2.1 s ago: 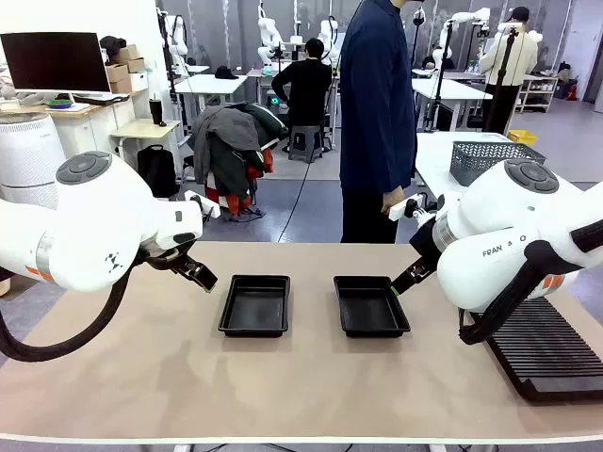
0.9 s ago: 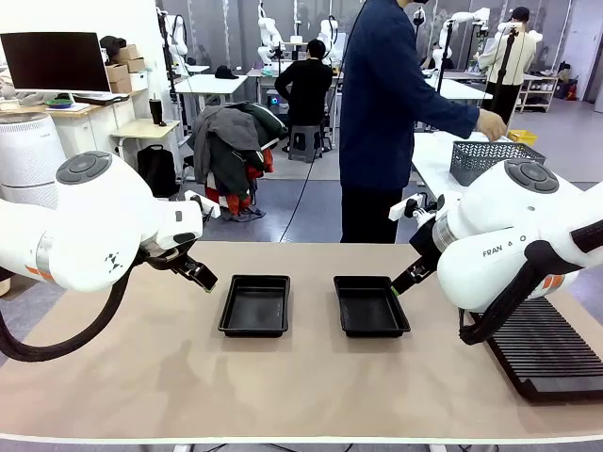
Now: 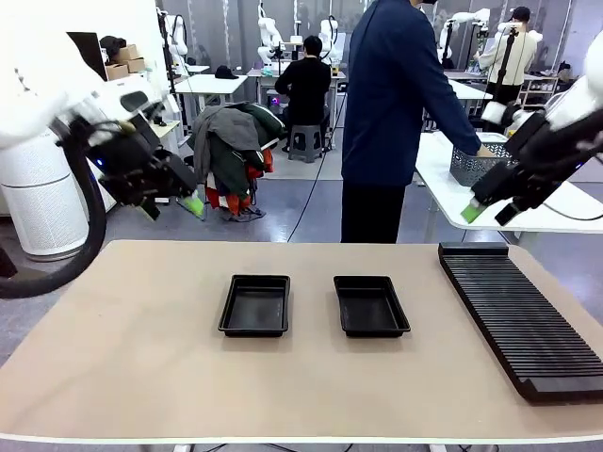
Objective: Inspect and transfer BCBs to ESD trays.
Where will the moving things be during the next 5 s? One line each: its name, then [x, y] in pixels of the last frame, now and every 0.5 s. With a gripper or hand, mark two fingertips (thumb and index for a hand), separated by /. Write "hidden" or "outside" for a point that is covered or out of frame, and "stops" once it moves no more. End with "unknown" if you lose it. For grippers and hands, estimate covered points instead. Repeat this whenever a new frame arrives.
green circuit board: hidden hidden [509, 123] [483, 105] [481, 101] [485, 101] [489, 101] [494, 102] [494, 106] stops
hand on the left: [497, 160]/[502, 165] [499, 158]/[507, 162] [519, 120]/[526, 116] [490, 102]/[494, 105] [488, 96]/[490, 102] [470, 115]/[471, 122] [458, 130]/[456, 138] [466, 130]/[463, 138] [472, 124]/[470, 131] [477, 115]/[475, 122] [487, 107]/[485, 116]
hand on the right: outside outside outside [474, 91]/[481, 86] [479, 95]/[488, 89] [477, 100]/[494, 87] [477, 104]/[499, 86] [481, 104]/[503, 86] [481, 107]/[501, 94] [479, 111]/[494, 107] [480, 106]/[492, 102]
robot's left gripper: [198, 212]/[159, 217] [172, 173]/[133, 188] [164, 153]/[125, 172] [158, 146]/[118, 165] [157, 142]/[117, 162] [158, 141]/[117, 160] [158, 140]/[118, 159] [157, 139]/[116, 158] [151, 139]/[108, 157] [139, 123]/[91, 139] [138, 115]/[87, 132]
robot's right gripper: [496, 224]/[464, 221] [530, 198]/[503, 175] [558, 191]/[531, 160] [574, 179]/[547, 146] [595, 149]/[567, 116] outside/[580, 108] outside/[594, 108] outside/[597, 104] stops

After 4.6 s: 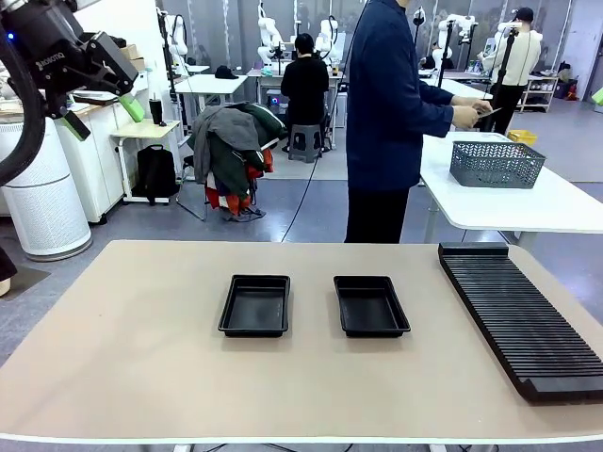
green circuit board: [488, 113] [491, 106] [492, 105] [491, 108] [491, 111] [496, 107] [503, 99] [498, 103] [498, 104] [497, 104] [482, 98]
hand on the left: [478, 113]/[476, 121] [489, 105]/[488, 114] [492, 104]/[490, 113] [492, 106]/[490, 115] [492, 110]/[491, 119] [494, 105]/[496, 118] [500, 94]/[502, 111] [500, 103]/[498, 114] [498, 109]/[496, 116] [497, 108]/[496, 116] [491, 103]/[491, 116]
hand on the right: [479, 112]/[493, 109] [481, 104]/[492, 100] [479, 103]/[489, 99] [476, 106]/[485, 103] [474, 108]/[483, 105] [472, 108]/[481, 105] outside [430, 130]/[423, 135] [431, 131]/[423, 136] [430, 131]/[423, 136] [438, 113]/[440, 113]
robot's left gripper: [139, 119]/[90, 136] [137, 113]/[85, 129] [133, 102]/[79, 116] stops

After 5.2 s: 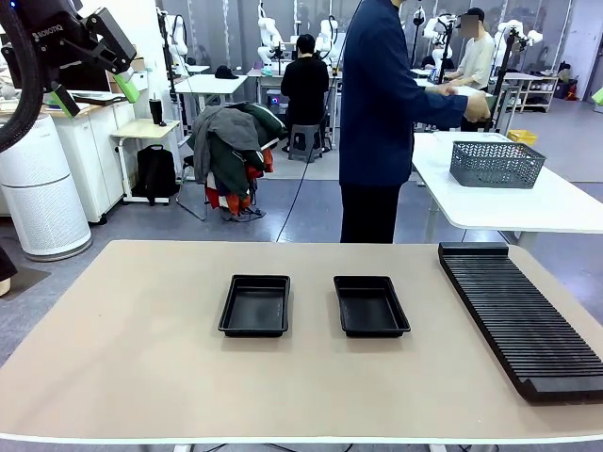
green circuit board: [469, 92] [450, 121] [423, 161] [495, 236] [519, 285] [516, 299] stops
hand on the left: [485, 98]/[487, 117] [446, 120]/[444, 130] [407, 155]/[399, 184] [356, 184]/[360, 199] [333, 197]/[342, 207] [325, 206]/[330, 216] [314, 219]/[314, 228] [302, 233]/[298, 241] [367, 195]/[362, 203] [432, 157]/[426, 165] [486, 132]/[483, 140]
hand on the right: [447, 95]/[457, 91] [445, 112]/[451, 113] [430, 151]/[434, 156] [496, 219]/[504, 226] [519, 269]/[526, 277] [493, 263]/[499, 271] [454, 229]/[459, 235] [415, 195]/[419, 200] outside outside outside
robot's right gripper: outside/[597, 104] outside/[597, 104] outside/[597, 104] outside/[597, 104] outside/[597, 104] outside/[597, 104] outside/[597, 104] outside/[597, 104] outside/[597, 104] outside/[588, 128] [587, 174]/[567, 182]

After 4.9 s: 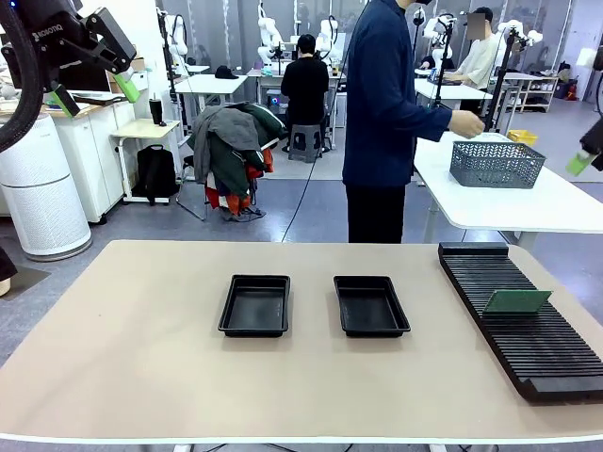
hand on the left: [483, 126]/[478, 135] [497, 157]/[502, 162] [493, 158]/[499, 164] [497, 158]/[504, 162] [500, 123]/[504, 128] [499, 96]/[502, 99] [494, 93]/[503, 91] [464, 117]/[463, 126] [465, 117]/[464, 125] [472, 114]/[469, 122] [478, 111]/[475, 119]
hand on the right: outside outside outside outside outside [475, 93]/[488, 86] [478, 103]/[502, 83] [481, 109]/[505, 90] [482, 108]/[505, 89] [480, 108]/[499, 96] [477, 108]/[492, 104]
robot's right gripper: [594, 169]/[570, 172] [560, 197]/[553, 220] [542, 223]/[547, 255] [536, 244]/[550, 277] [529, 256]/[546, 290] [525, 270]/[542, 303] [519, 274]/[537, 307] [519, 278]/[537, 311] stops

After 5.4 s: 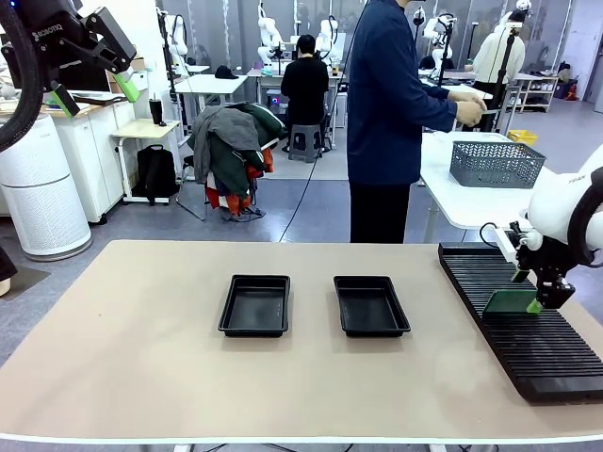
green circuit board: [517, 301] [517, 301] [517, 301] [516, 301] [516, 299] [534, 283] [573, 238] [596, 201] [599, 193] [601, 186] [591, 182]
green circuit board: [487, 112] [489, 108] [488, 109] [489, 110] [489, 111] [490, 113] [494, 106] [497, 94] [493, 95] [489, 96] [477, 103]
hand on the left: [481, 109]/[479, 119] [487, 107]/[484, 117] [487, 108]/[484, 117] [489, 109]/[486, 118] [491, 111]/[489, 120] [494, 114]/[490, 122] [494, 104]/[495, 117] [492, 90]/[497, 107] [491, 93]/[492, 108] [489, 96]/[488, 109] [477, 104]/[475, 115]
hand on the right: [476, 106]/[487, 107] [474, 105]/[484, 102] [474, 105]/[483, 103] [474, 105]/[483, 103] outside outside outside [457, 104]/[467, 102] [455, 106]/[465, 104] [453, 107]/[463, 106] [449, 109]/[459, 109]
robot's right gripper: [518, 284]/[530, 310] [518, 290]/[527, 307] [519, 296]/[523, 304] [521, 298]/[521, 299] [522, 297]/[522, 298] [532, 287]/[533, 288] [589, 232]/[589, 233] outside outside stops

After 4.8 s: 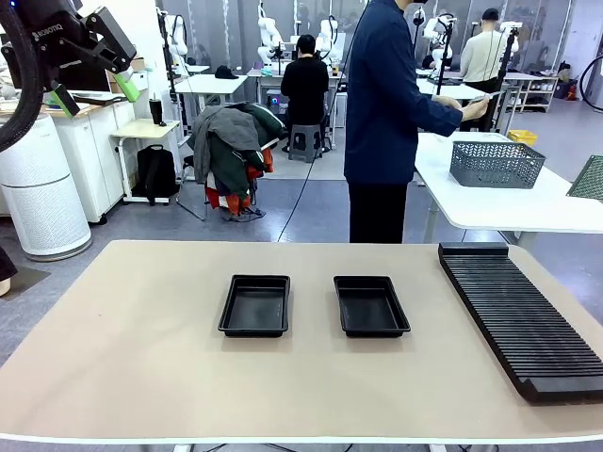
green circuit board: [601, 182] [574, 183] [525, 184] [474, 193] [534, 233] [575, 271] [573, 273] [560, 268] [498, 240] [419, 233] [327, 241]
green circuit board: [486, 97] [464, 113] [456, 137] [473, 180] [499, 243] [507, 289] stops
hand on the left: [488, 98]/[485, 109] [460, 112]/[459, 124] [411, 142]/[412, 153] [344, 185]/[347, 194] [328, 193]/[335, 201] [322, 196]/[331, 203] [322, 196]/[331, 203] [319, 202]/[325, 210] [312, 223]/[310, 231] [343, 222]/[338, 231] [400, 207]/[394, 215]
hand on the right: [451, 108]/[462, 107] [446, 111]/[454, 112] [448, 127]/[455, 130] [465, 167]/[473, 171] [498, 224]/[507, 230] [510, 269]/[519, 281] [511, 275]/[525, 291] [498, 248]/[504, 255] [438, 217]/[445, 222] outside outside
robot's right gripper: outside outside [530, 183]/[530, 183] [462, 180]/[462, 180] [515, 210]/[515, 210] [594, 268]/[594, 268] [592, 270]/[592, 270] [592, 270]/[592, 270] [548, 246]/[547, 246] [412, 212]/[411, 211] [325, 231]/[324, 231]

